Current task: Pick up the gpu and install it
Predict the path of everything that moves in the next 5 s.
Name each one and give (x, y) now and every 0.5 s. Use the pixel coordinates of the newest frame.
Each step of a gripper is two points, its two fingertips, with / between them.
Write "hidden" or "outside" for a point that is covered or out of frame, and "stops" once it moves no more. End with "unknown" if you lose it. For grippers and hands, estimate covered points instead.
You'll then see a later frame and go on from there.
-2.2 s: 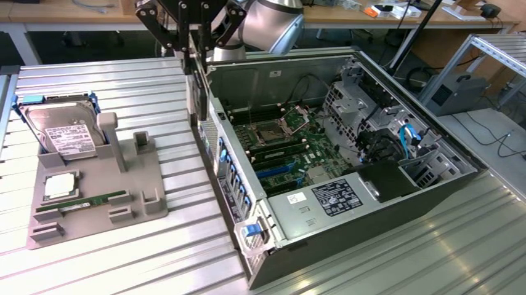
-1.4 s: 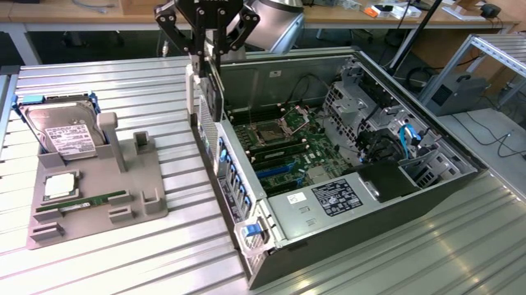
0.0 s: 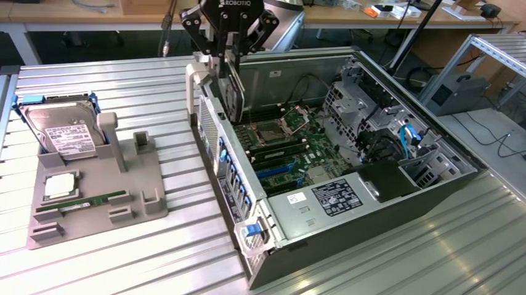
graphics card: (231, 90) (236, 91) (240, 92) (247, 92) (252, 93) (257, 93) (263, 94) (268, 94) (273, 94) (279, 95) (285, 96)
gripper: (232, 74)/(222, 74) (236, 74)/(225, 75) (240, 75)/(230, 76) (246, 76)/(235, 76) (251, 76)/(241, 77) (257, 77)/(247, 78) (263, 79)/(253, 79) (267, 80)/(258, 80) (271, 81)/(262, 81) (277, 82)/(268, 83) (285, 84)/(276, 84)

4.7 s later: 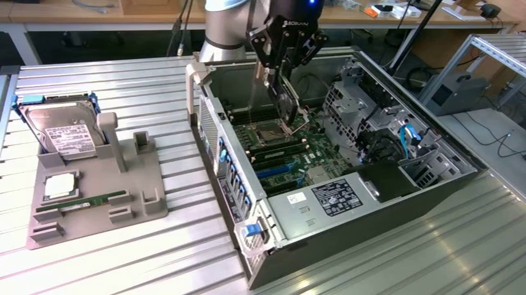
graphics card: (282, 95) (287, 96) (293, 97) (299, 98) (306, 98) (313, 97) (320, 95) (323, 95) stops
gripper: (281, 83)/(272, 84) (287, 84)/(279, 85) (293, 86)/(284, 87) (298, 88)/(290, 88) (307, 89)/(300, 90) (313, 89)/(305, 90) (320, 90)/(313, 91) (326, 90)/(319, 91) stops

